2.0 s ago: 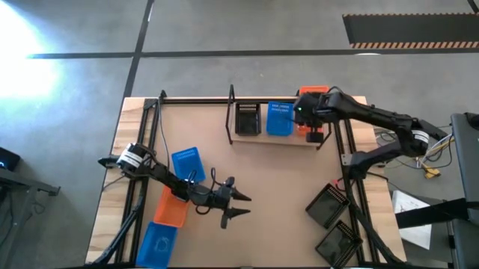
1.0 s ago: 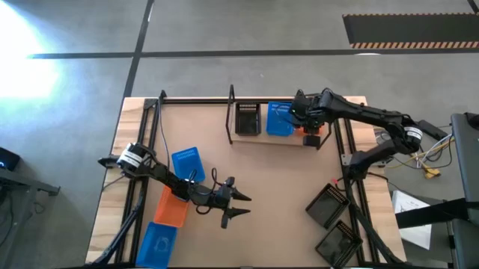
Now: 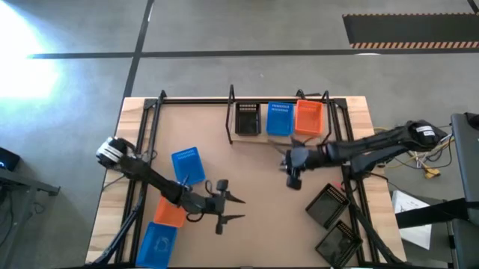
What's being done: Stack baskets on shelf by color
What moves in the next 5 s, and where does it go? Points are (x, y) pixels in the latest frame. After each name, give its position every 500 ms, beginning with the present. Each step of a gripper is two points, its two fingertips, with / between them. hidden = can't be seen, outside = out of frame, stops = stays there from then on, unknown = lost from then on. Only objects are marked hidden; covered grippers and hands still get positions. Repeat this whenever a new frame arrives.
blue plastic basket: (189, 166) (189, 166) (188, 165) (194, 166) (216, 156) (247, 138) (277, 120) (280, 117) stops
black plastic basket: (327, 205) (327, 205) (327, 205) (327, 205) (327, 203) (326, 200) (325, 196) stops
robot's left gripper: (246, 204)/(245, 215) (205, 178)/(207, 188) (196, 173)/(200, 181) (202, 178)/(202, 180) (236, 184)/(236, 184) (279, 134)/(279, 134) (291, 128)/(291, 128) (287, 126)/(287, 126) (284, 123)/(285, 128) (281, 126)/(281, 132) (281, 125)/(281, 128)
robot's right gripper: (279, 168)/(280, 164) (276, 184)/(277, 180) (275, 197)/(276, 193) (278, 204)/(279, 199) (286, 215)/(286, 211) (283, 214)/(284, 210) stops

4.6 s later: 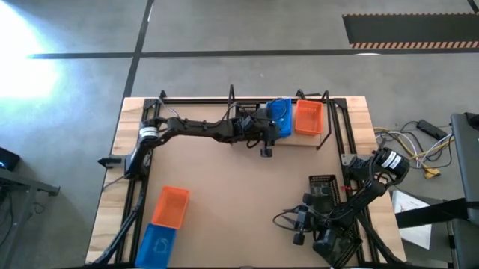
robot's left gripper: (281, 127)/(281, 133) (281, 125)/(281, 126) (281, 122)/(282, 128) (278, 122)/(279, 125) (277, 123)/(278, 127) (280, 122)/(280, 122) (277, 124)/(277, 124) (278, 123)/(278, 129) (274, 125)/(274, 132) stops

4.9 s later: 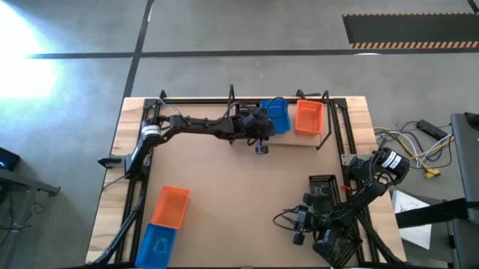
black plastic basket: (325, 196) (325, 196) (325, 196) (325, 196) (325, 195) (325, 195) (325, 194) (305, 199) (272, 207) (272, 204) (270, 203)
robot's left gripper: (273, 129)/(273, 130) (274, 129)/(274, 130) (273, 131)/(273, 132) (271, 125)/(272, 132) (257, 157)/(257, 166) (252, 193)/(251, 202) (253, 190)/(252, 199) (253, 190)/(252, 199) (259, 217)/(254, 225) (269, 203)/(261, 216) (263, 202)/(257, 211)
robot's right gripper: (282, 216)/(283, 212) (282, 216)/(283, 212) (282, 216)/(283, 212) (282, 215)/(283, 211) (289, 222)/(289, 217) (314, 221)/(315, 216) (324, 216)/(325, 209) (317, 213)/(317, 213) (281, 226)/(280, 226) (279, 223)/(279, 223) (278, 222)/(278, 221)

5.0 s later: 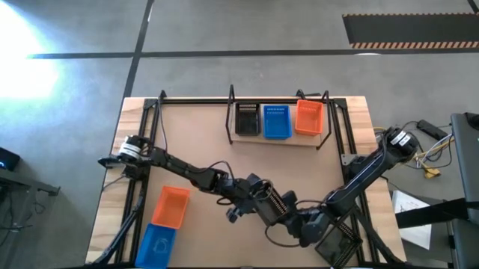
black plastic basket: (270, 203) (271, 179) (272, 154) (272, 130) (262, 123) (252, 116) (248, 115) (245, 116) stops
robot's left gripper: (263, 202)/(257, 211) (253, 208)/(253, 209) (251, 199)/(251, 200) (268, 144)/(268, 144) (258, 113)/(258, 113) (258, 119)/(258, 119) (254, 118)/(254, 118) (249, 117)/(249, 117) (246, 118)/(250, 120) (254, 117)/(261, 123) (247, 122)/(248, 123)
robot's right gripper: (278, 222)/(278, 221) (273, 217)/(273, 216) (275, 210)/(275, 204) (288, 217)/(289, 212) stops

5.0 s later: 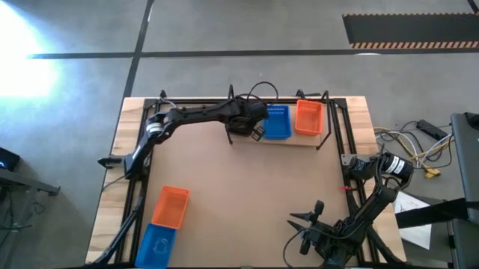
black plastic basket: (243, 118) (245, 119) (249, 120) (252, 121) stops
orange plastic basket: (171, 208) (171, 208) (171, 208) (171, 208) (171, 208) (171, 208) (171, 208) (171, 207) (217, 200) (229, 199) (228, 199)
black plastic basket: (244, 120) (245, 120) (249, 121) (252, 122) stops
robot's left gripper: (247, 122)/(248, 123) (258, 122)/(258, 122) (251, 126)/(251, 126) (260, 126)/(260, 126) (248, 163)/(248, 163) (209, 202)/(209, 203) (182, 206)/(182, 206) (183, 196)/(185, 201) (238, 202)/(238, 205) (249, 228)/(248, 230) (216, 210)/(216, 213)
robot's right gripper: (288, 220)/(290, 215) (288, 221)/(290, 215) (289, 221)/(291, 216) (289, 222)/(291, 216) (290, 222)/(291, 216) (284, 216)/(286, 211) (277, 219)/(279, 213) (278, 217)/(280, 211) (279, 217)/(281, 211) (274, 215)/(275, 209) (253, 202)/(252, 197)

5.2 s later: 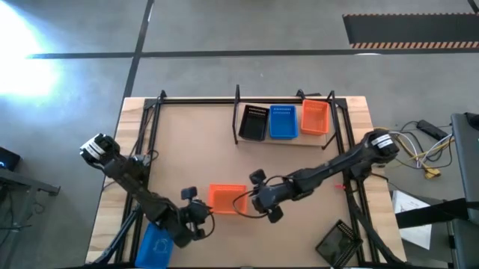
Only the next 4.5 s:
orange plastic basket: (228, 199) (236, 196) (248, 188) (284, 142) (314, 107) (315, 115) (314, 118) stops
robot's left gripper: (213, 210)/(214, 213) (214, 208)/(215, 210) (214, 195)/(215, 197) (221, 198)/(222, 200) (225, 198)/(226, 201) stops
robot's right gripper: (251, 200)/(249, 195) (248, 205)/(242, 197) (248, 207)/(248, 207) (287, 161)/(287, 161) (302, 119)/(302, 119) (310, 127)/(310, 127) (307, 132)/(308, 127) (284, 140)/(285, 132) (276, 141)/(276, 135) (279, 133)/(279, 133)

